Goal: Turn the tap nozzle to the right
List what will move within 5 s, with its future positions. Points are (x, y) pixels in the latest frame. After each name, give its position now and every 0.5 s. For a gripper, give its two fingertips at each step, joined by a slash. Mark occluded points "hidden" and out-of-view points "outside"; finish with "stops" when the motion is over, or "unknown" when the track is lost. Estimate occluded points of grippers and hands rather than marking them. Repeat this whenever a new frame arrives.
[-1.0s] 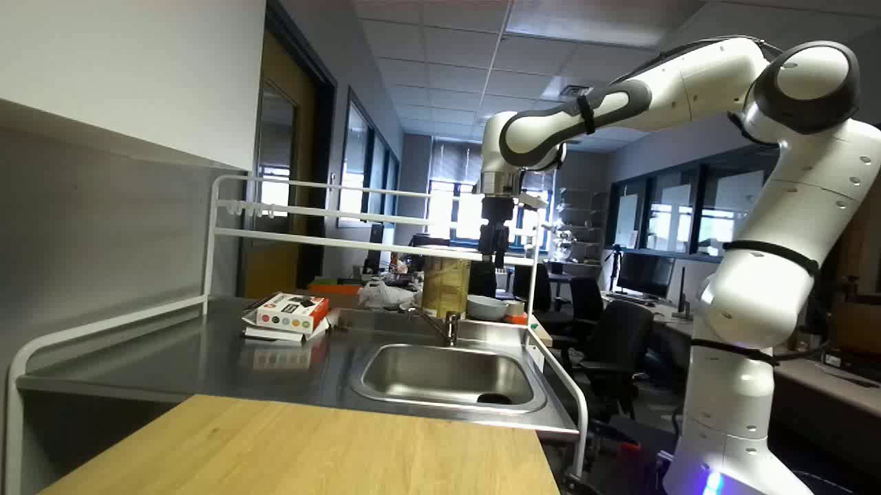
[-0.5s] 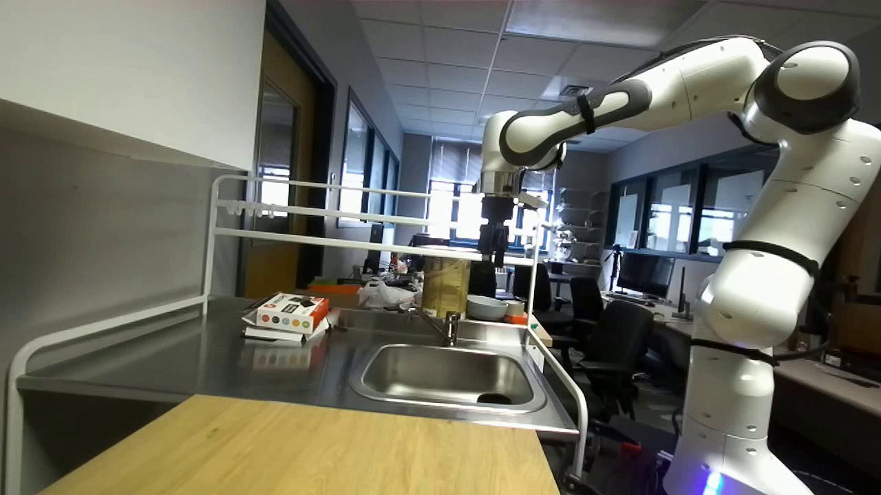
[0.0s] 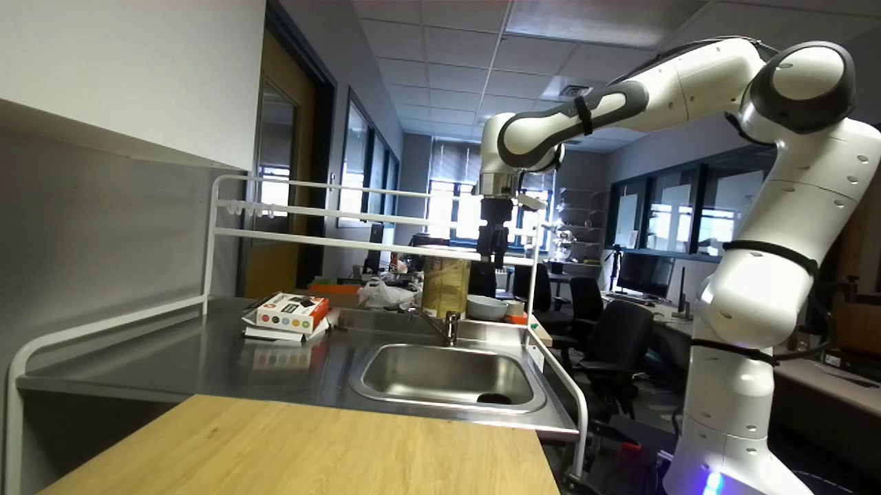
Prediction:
chrome tap nozzle: (429, 320) (429, 320) (429, 320) (429, 320) (429, 320) (429, 320) (429, 320) (430, 320) (435, 321) (441, 322) (447, 323)
gripper: (497, 268)/(485, 271) (473, 266)/(453, 269) (442, 279)/(413, 279) (430, 287)/(399, 285) (426, 305)/(397, 303) (427, 318)/(403, 318) (421, 324)/(413, 324) (423, 329)/(421, 329) (431, 340)/(429, 341) (444, 348)/(441, 348) (452, 349)/(450, 349)

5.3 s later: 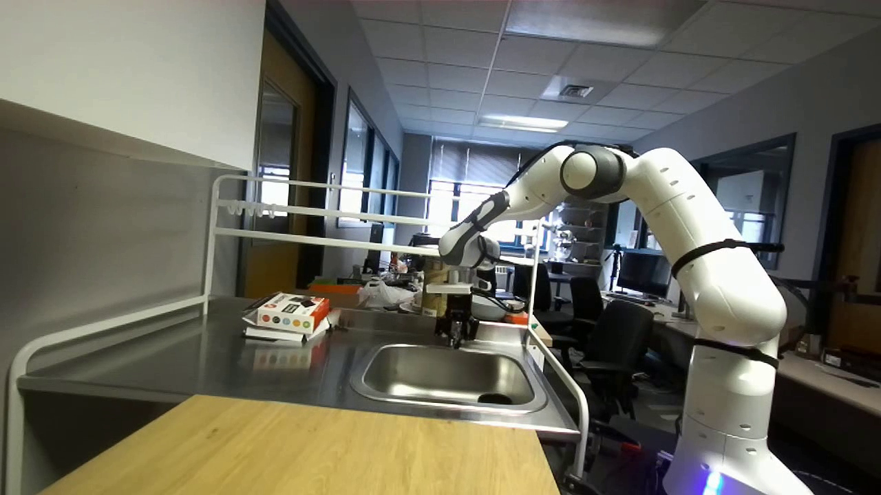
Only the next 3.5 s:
gripper: (457, 351)/(454, 350) (463, 352)/(461, 351) (466, 352)/(463, 351) (469, 352)/(466, 351) (470, 352)/(467, 351) (475, 352)/(465, 350) (488, 350)/(462, 344) (492, 346)/(461, 338)

